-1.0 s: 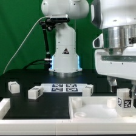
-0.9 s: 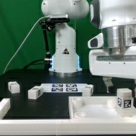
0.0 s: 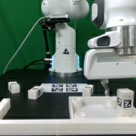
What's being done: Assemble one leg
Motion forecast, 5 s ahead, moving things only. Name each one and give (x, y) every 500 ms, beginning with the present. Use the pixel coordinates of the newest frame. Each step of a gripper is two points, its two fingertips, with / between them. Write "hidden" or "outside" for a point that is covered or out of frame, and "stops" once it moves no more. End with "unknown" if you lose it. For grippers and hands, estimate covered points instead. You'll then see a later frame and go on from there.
white table leg with tags: (125, 103) (125, 103) (124, 103) (123, 103) (124, 103) (123, 102) (121, 102) (121, 102) (121, 102) (121, 102) (122, 102)
white square tabletop: (103, 110) (103, 110) (102, 110) (102, 110) (103, 110) (102, 109) (100, 108) stops
gripper: (112, 96)/outside (114, 97)/(135, 95) (120, 96)/(130, 95) (119, 95)/(131, 96) (120, 95)/(129, 96) (121, 94)/(127, 96) (118, 94)/(131, 97) (113, 94)/outside (113, 94)/outside (114, 95)/(135, 95) (119, 94)/(130, 94)

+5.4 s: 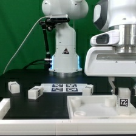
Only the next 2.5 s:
gripper: (119, 94)/(130, 95) (116, 94)/(126, 95) (119, 94)/(124, 95) (120, 94)/(121, 95) (114, 93)/(128, 96) (112, 93)/(132, 95)

